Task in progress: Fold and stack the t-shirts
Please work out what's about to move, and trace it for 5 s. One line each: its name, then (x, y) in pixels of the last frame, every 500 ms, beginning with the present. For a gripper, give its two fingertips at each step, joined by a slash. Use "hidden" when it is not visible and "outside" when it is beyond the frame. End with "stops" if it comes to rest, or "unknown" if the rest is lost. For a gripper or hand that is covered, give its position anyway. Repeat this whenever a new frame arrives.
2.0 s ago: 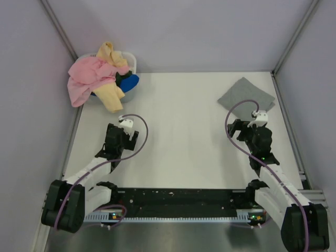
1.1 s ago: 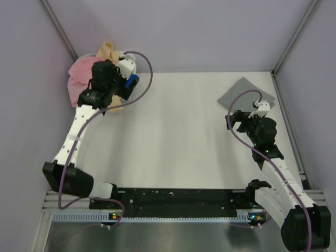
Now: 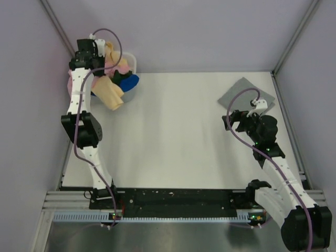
pink t-shirt: (92, 75) (97, 74) (97, 82) (97, 82) (99, 81) (99, 82) (100, 78) (117, 83) (171, 147) (169, 148) (168, 146)
yellow t-shirt: (110, 79) (110, 81) (113, 86) (113, 86) (113, 86) (113, 86) (112, 86) (109, 86) (108, 81) stops
robot's left gripper: (102, 73)/(102, 73) (104, 68)/(104, 68) (106, 81)/(111, 82) (103, 78)/(111, 80) (102, 76)/(110, 78) (103, 79)/(111, 81) (103, 76)/(103, 76) (150, 73)/(150, 73) (161, 147)/(161, 147) (139, 162)/(139, 162) (138, 162)/(138, 162)
robot's right gripper: (223, 116)/(240, 114) (223, 116)/(240, 115) (222, 117)/(239, 115) (222, 117)/(239, 115) (222, 117)/(239, 115) (222, 118)/(239, 116) (222, 118)/(239, 116) (219, 117)/(235, 115) (219, 112)/(235, 109) (195, 129)/(210, 125) (195, 134)/(198, 133)

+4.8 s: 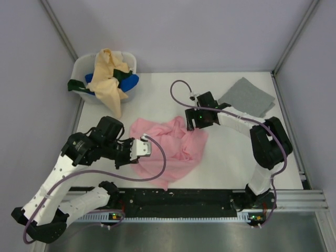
pink t-shirt: (169, 148) (166, 144) (183, 105) (189, 107) (184, 123) (188, 134) (193, 143) (193, 143) (186, 130) (182, 122) (183, 121)
robot's left gripper: (138, 162)/(138, 162) (130, 151)/(130, 151) (105, 76)/(105, 76) (93, 83)/(93, 83) (80, 89)/(80, 89) (125, 84)/(127, 86) (142, 94)/(149, 108) (142, 168)/(141, 182) (133, 155)/(136, 167) (131, 134)/(136, 147) (127, 150)/(132, 161)
robot's right gripper: (188, 129)/(200, 126) (205, 125)/(206, 125) (254, 56)/(255, 56) (262, 70)/(263, 69) (287, 72)/(288, 72) (222, 61)/(225, 60) (225, 91)/(245, 92) (217, 133)/(225, 135) (199, 119)/(205, 121) (205, 106)/(220, 107) (218, 155)/(234, 158)

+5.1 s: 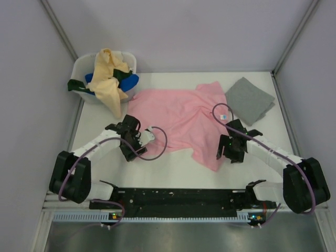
pink t-shirt: (183, 121) (183, 121) (183, 122) (184, 117) (190, 113) (181, 126) (186, 87) (185, 120) (182, 145) (180, 151) (182, 140)
robot's left gripper: (128, 149)/(133, 160) (126, 145)/(132, 154) (130, 156)/(130, 157) (117, 122)/(117, 122) (81, 95)/(81, 95) (96, 78)/(96, 78) (94, 64)/(94, 64) (113, 140)/(113, 140) (115, 163)/(115, 163) (115, 162)/(115, 162) (101, 55)/(101, 55)
robot's right gripper: (218, 158)/(231, 161) (219, 155)/(220, 155) (224, 149)/(224, 149) (239, 109)/(239, 109) (283, 88)/(283, 89) (251, 63)/(251, 63) (255, 57)/(256, 58) (236, 145)/(237, 146) (229, 159)/(230, 160) (229, 158)/(229, 158) (252, 48)/(252, 48)

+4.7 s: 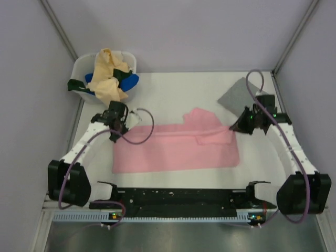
pink t-shirt: (180, 145) (183, 136) (186, 126) (181, 137) (180, 137) (180, 135) (181, 135) (180, 137) (177, 143) (178, 151) (178, 154)
robot's left gripper: (113, 137)/(113, 137) (94, 62)/(94, 62) (113, 145)/(113, 145) (115, 165)/(115, 165) (117, 156)/(117, 156) (111, 146)/(118, 151) (118, 147)/(124, 155) (122, 159)/(122, 159) (113, 173)/(113, 173) (109, 155)/(116, 166) (115, 120)/(122, 124)
robot's right gripper: (231, 129)/(231, 129) (257, 62)/(258, 62) (234, 153)/(234, 153) (229, 162)/(230, 162) (230, 153)/(230, 154) (231, 147)/(240, 153) (234, 148)/(246, 158) (236, 166)/(236, 166) (238, 171)/(238, 172) (233, 148)/(245, 164) (213, 107)/(226, 109)

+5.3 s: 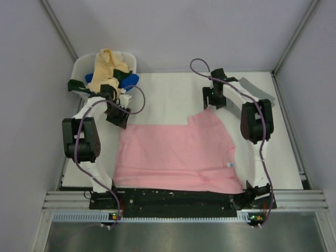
pink t-shirt: (178, 154) (178, 154) (178, 155) (178, 162) (178, 167) (177, 168) (177, 168) (176, 168) (176, 168) (173, 162) (171, 157)
robot's left gripper: (119, 125)/(126, 128) (122, 126)/(127, 129) (126, 128)/(126, 128) (121, 135)/(121, 135) (119, 151)/(119, 151) (113, 153)/(118, 162) (122, 150)/(123, 153) (119, 158)/(121, 161) (122, 146)/(125, 149) (112, 158)/(115, 162) (111, 146)/(115, 149)
robot's right gripper: (205, 109)/(216, 108) (207, 110)/(215, 109) (211, 116)/(211, 116) (222, 140)/(222, 140) (224, 162)/(224, 162) (217, 171)/(230, 175) (206, 152)/(207, 152) (199, 181)/(200, 181) (219, 157)/(219, 157) (220, 129)/(220, 129) (218, 131)/(219, 131)

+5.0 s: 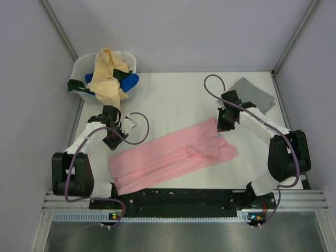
pink t-shirt: (171, 157) (165, 148) (167, 129) (168, 130) (169, 130) (170, 131) (170, 131) (170, 132) (171, 134) stops
robot's left gripper: (111, 146)/(115, 149) (113, 152)/(116, 156) (128, 158)/(130, 164) (137, 162)/(139, 168) (151, 148)/(151, 158) (172, 146)/(174, 150) (170, 155)/(174, 157) (172, 159)/(172, 159) (170, 161)/(170, 161) (166, 156)/(166, 163) (149, 176)/(144, 192)
robot's right gripper: (218, 131)/(219, 131) (207, 125)/(207, 125) (200, 105)/(204, 105) (187, 110)/(189, 111) (197, 118)/(205, 120) (192, 167)/(200, 170) (183, 171)/(190, 174) (186, 175)/(186, 175) (190, 178)/(190, 178) (185, 163)/(193, 159) (193, 187)/(189, 173)

